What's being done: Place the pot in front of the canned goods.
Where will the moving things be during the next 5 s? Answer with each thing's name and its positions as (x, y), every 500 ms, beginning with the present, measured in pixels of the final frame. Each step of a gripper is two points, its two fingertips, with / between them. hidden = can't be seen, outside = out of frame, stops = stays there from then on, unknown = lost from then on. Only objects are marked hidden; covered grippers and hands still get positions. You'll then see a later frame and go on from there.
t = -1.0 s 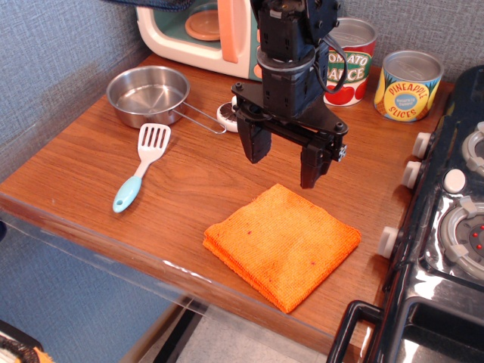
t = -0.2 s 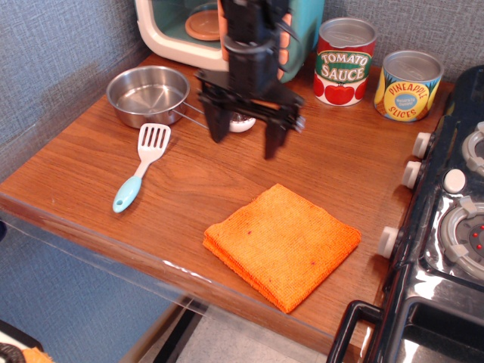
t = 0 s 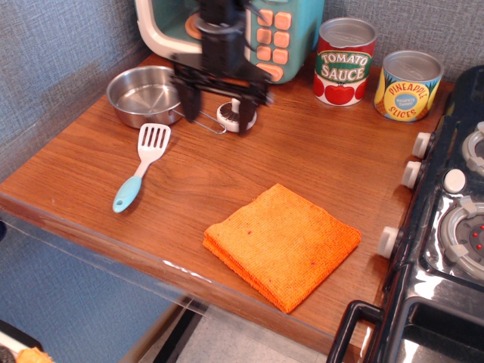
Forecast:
small steel pot with wire handle: (150, 98) (150, 98) (150, 98) (153, 96) (158, 94) (139, 74) (176, 51) (270, 74) (329, 106) (316, 134) (311, 140)
black robot gripper: (191, 121)/(243, 134) (149, 78)/(199, 83) (154, 88)/(201, 91) (169, 101)/(202, 105) (190, 105)/(200, 108) (174, 79)/(185, 82) (215, 63)/(225, 66) (304, 93)/(316, 97) (360, 129)/(371, 134) (344, 158)/(355, 162) (326, 159)/(352, 169)

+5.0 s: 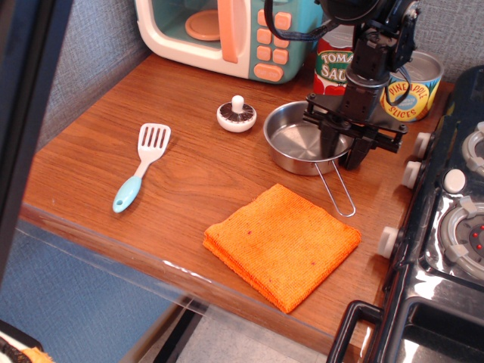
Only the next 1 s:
black robot gripper: (326, 159)/(352, 169) (299, 137)/(345, 150) (270, 97)/(326, 109)

